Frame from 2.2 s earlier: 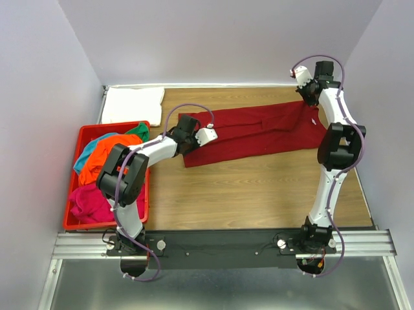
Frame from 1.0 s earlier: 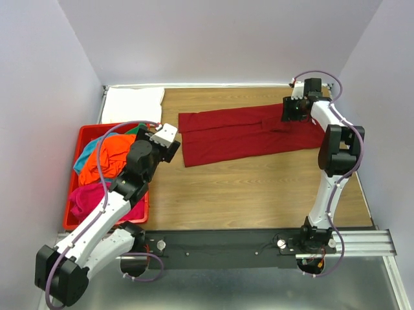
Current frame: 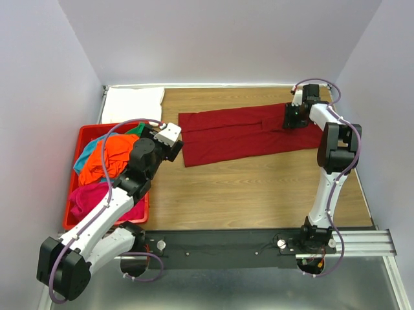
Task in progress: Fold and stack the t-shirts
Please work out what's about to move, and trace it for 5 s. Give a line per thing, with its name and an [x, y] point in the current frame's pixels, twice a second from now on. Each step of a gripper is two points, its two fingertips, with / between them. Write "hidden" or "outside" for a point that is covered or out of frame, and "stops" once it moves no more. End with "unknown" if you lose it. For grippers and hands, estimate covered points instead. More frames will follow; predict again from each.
dark red t-shirt: [252, 132] [252, 132] [252, 132] [252, 132] [252, 132] [252, 132] [252, 132] [252, 132] [253, 134] [248, 151] [245, 163]
robot's left gripper: [155, 130]/[174, 140] [155, 130]/[174, 140] [157, 131]/[176, 142] [157, 131]/[176, 142] [157, 130]/[176, 141] [157, 131]/[176, 141] [145, 127]/[166, 134] [119, 126]/[145, 126] [118, 126]/[144, 126] [134, 122]/[159, 127] [184, 123]/[201, 135]
robot's right gripper: [282, 128]/[289, 128] [284, 124]/[284, 124] [262, 108]/[271, 108] [266, 107]/[275, 105] [266, 118]/[275, 117] [245, 127]/[252, 125] [224, 164]/[223, 153] [206, 168]/[205, 157] [207, 158]/[207, 158] [223, 201]/[223, 201] [245, 197]/[242, 185]

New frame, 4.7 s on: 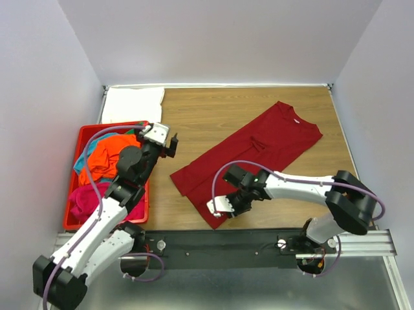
dark red t-shirt: [245, 163] [245, 163] [245, 163] [245, 163] [245, 163] [232, 161] [209, 152] [209, 152] [212, 152] [224, 151] [233, 150]
robot's left gripper: [154, 123]/[176, 132] [201, 116]/[216, 127] [231, 119]/[239, 124] [238, 125]/[244, 127] [241, 131]/[245, 132] [225, 129]/[225, 129] [196, 110]/[203, 111] [138, 113]/[160, 116] [127, 126]/[151, 129] [129, 125]/[153, 129] [133, 124]/[157, 129]
robot's right gripper: [235, 213]/[231, 208] [257, 184]/[259, 169] [280, 165]/[291, 156] [284, 163]/[297, 155] [285, 163]/[297, 155] [286, 163]/[299, 156] [279, 159]/[290, 153] [248, 137]/[258, 138] [245, 130]/[249, 131] [259, 133]/[259, 133] [282, 133]/[291, 132]

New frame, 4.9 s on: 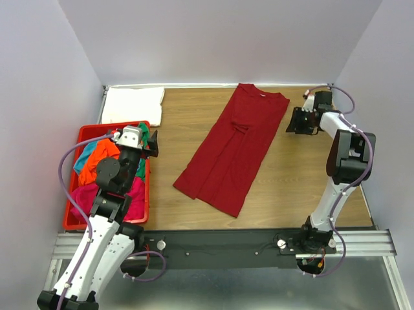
dark red t-shirt: [233, 150] [233, 150] [233, 150] [235, 151] [244, 149] [246, 149] [246, 149] [246, 149] [246, 149] [246, 147] [247, 144]
robot's left gripper: [132, 124]/[156, 129] [134, 123]/[158, 129] [134, 123]/[158, 129] [135, 123]/[158, 129] [150, 124]/[172, 135] [181, 132]/[196, 151] [219, 177]/[217, 199] [219, 198]/[214, 212] [219, 193]/[215, 207] [221, 196]/[220, 199] [217, 193]/[217, 193]
robot's right gripper: [286, 131]/[294, 133] [249, 193]/[243, 176] [244, 209]/[235, 198] [242, 204]/[241, 204] [268, 198]/[267, 196] [278, 199]/[275, 187] [261, 212]/[258, 190] [258, 219]/[252, 199] [257, 211]/[255, 194] [259, 202]/[258, 199] [258, 194]/[258, 194]

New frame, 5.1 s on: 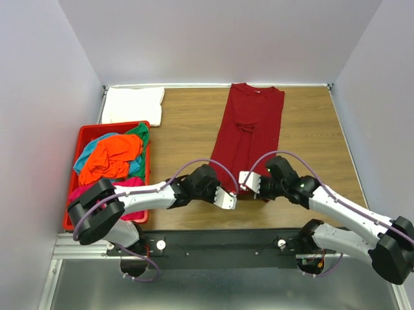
dark red t-shirt: [248, 143] [250, 133] [250, 128] [250, 126] [250, 124] [250, 123] [250, 123] [250, 123] [250, 123] [250, 123] [253, 134]
robot's left gripper: [216, 188]/[216, 188] [225, 143]/[225, 143] [233, 123]/[233, 123] [235, 120]/[235, 120] [232, 119]/[232, 119] [211, 83]/[219, 100] [219, 132]/[216, 148] [227, 137]/[222, 152] [225, 140]/[223, 147] [223, 144]/[222, 147] [222, 155]/[222, 155]
robot's right gripper: [257, 190]/[257, 190] [270, 154]/[270, 154] [271, 134]/[271, 134] [268, 128]/[268, 128] [270, 122]/[270, 122] [271, 118]/[285, 106] [260, 174]/[262, 156] [265, 167]/[269, 153] [266, 162]/[270, 152] [265, 162]/[269, 151] [268, 166]/[268, 166]

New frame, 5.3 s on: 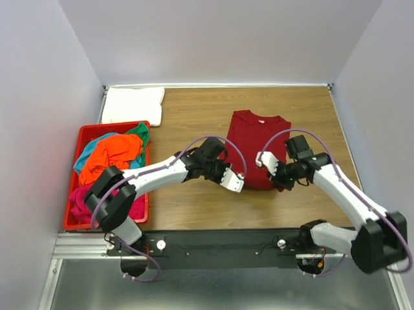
dark red t-shirt: [256, 151] [259, 142] [260, 139] [260, 135] [259, 132] [259, 131] [259, 131] [259, 131] [261, 132] [260, 133] [220, 124]
robot's left gripper: [225, 173]/[225, 173] [238, 144]/[238, 144] [241, 123]/[241, 123] [238, 112]/[238, 112] [221, 70]/[236, 84] [211, 90]/[225, 98] [223, 111]/[234, 115] [228, 118]/[238, 120] [236, 124]/[243, 125] [241, 128]/[241, 128] [199, 110]/[199, 110]
robot's right gripper: [275, 185]/[275, 185] [287, 155]/[287, 155] [292, 134]/[292, 134] [286, 120]/[286, 120] [288, 113]/[304, 109] [269, 139]/[280, 133] [278, 138]/[288, 133] [280, 137]/[290, 132] [283, 136]/[293, 130] [286, 136]/[295, 131] [288, 136]/[297, 131]

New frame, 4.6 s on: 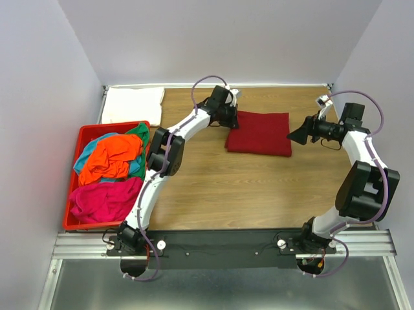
dark red t-shirt: [259, 133] [210, 121] [190, 115] [173, 109] [163, 102] [157, 98] [152, 94] [147, 92] [142, 104] stops
robot's left gripper: [237, 126]/[237, 126] [190, 111]/[190, 111] [169, 102]/[169, 102] [156, 95]/[156, 95] [148, 82]/[148, 82] [144, 79]/[144, 79] [141, 77]/[141, 77] [135, 75]/[135, 75] [105, 83]/[122, 84] [100, 57]/[125, 55] [126, 107]/[148, 110]
robot's right gripper: [287, 136]/[296, 131] [288, 136]/[297, 131] [288, 135]/[297, 130] [288, 136]/[297, 131] [288, 137]/[296, 132] [289, 138]/[297, 132] [289, 138]/[297, 134] [289, 139]/[297, 135] [291, 139]/[298, 135] [292, 140]/[299, 135] [301, 143]/[317, 136]

